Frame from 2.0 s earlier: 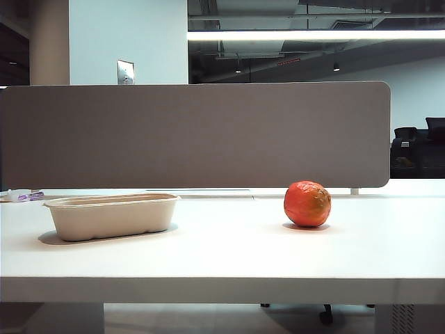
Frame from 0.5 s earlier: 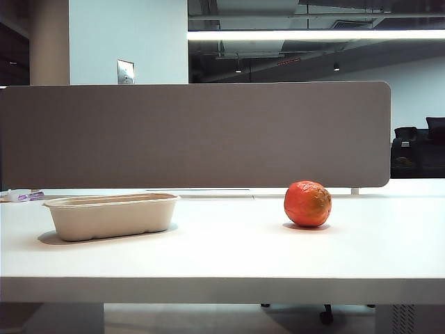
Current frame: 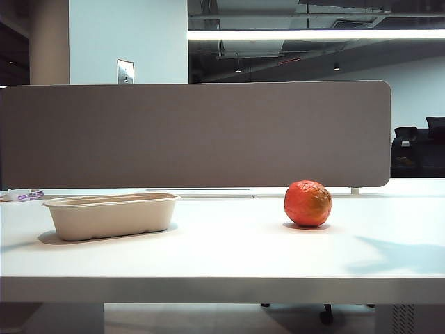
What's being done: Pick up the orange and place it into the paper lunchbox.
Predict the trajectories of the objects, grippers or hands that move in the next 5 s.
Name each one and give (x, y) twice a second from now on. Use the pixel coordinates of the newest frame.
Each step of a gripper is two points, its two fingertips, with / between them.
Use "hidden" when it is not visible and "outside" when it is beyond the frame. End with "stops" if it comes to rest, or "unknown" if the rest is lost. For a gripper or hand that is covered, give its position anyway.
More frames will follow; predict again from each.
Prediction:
orange: (307, 204) (307, 204) (307, 204) (307, 204) (308, 205) (306, 200) (255, 122) (174, 131) (122, 152) (122, 179) (107, 196)
robot's right gripper: outside (321, 36)/(322, 36) (273, 131)/(313, 134) (275, 184)/(314, 185) (281, 202)/(313, 203) (282, 201)/(312, 202) (229, 110)/(257, 117) (151, 91)/(182, 100) (96, 144)/(131, 149) (97, 174)/(133, 176) (97, 116)/(140, 125)

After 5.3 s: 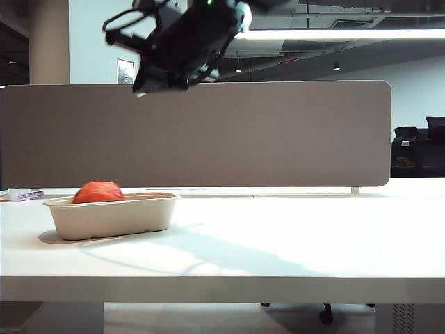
robot's right gripper: (133, 91)/(138, 92) (157, 85)/(158, 85) (182, 88)/(183, 88) outside outside outside outside outside outside outside outside

